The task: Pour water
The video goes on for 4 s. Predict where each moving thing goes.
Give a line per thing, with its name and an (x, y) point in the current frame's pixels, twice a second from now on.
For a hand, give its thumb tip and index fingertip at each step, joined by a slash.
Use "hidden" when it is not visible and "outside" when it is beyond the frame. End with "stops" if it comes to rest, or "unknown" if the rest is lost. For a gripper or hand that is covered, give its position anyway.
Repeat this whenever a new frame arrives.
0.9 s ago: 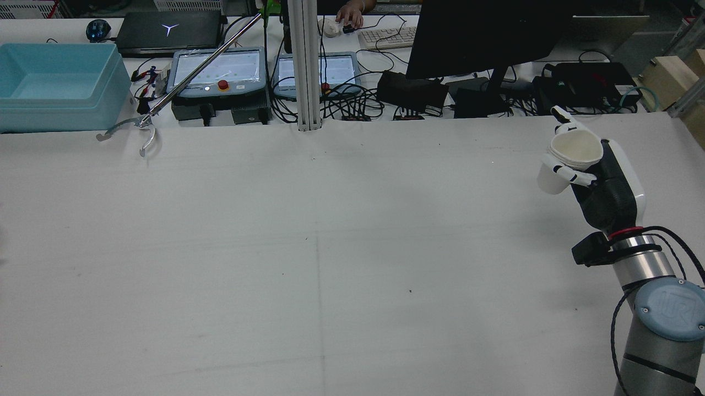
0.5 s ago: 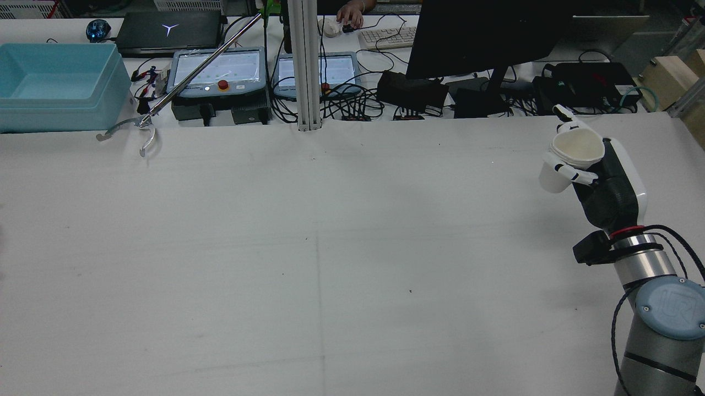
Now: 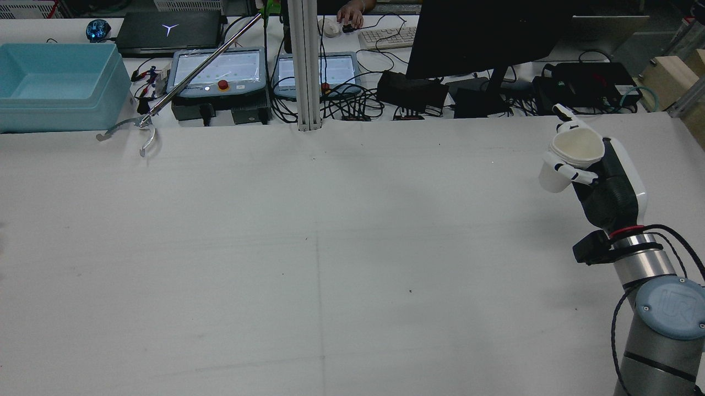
white paper cup: (569, 160) (570, 159) (580, 151) (585, 166) (588, 182) (592, 197) stops
black and white robot hand: (545, 157)/(557, 128) (546, 156)/(558, 127) (555, 149)/(569, 119) (562, 164)/(573, 138) (565, 180)/(577, 155) (568, 195)/(581, 172) (570, 201)/(589, 173) (572, 203)/(598, 167) (574, 206)/(608, 161)

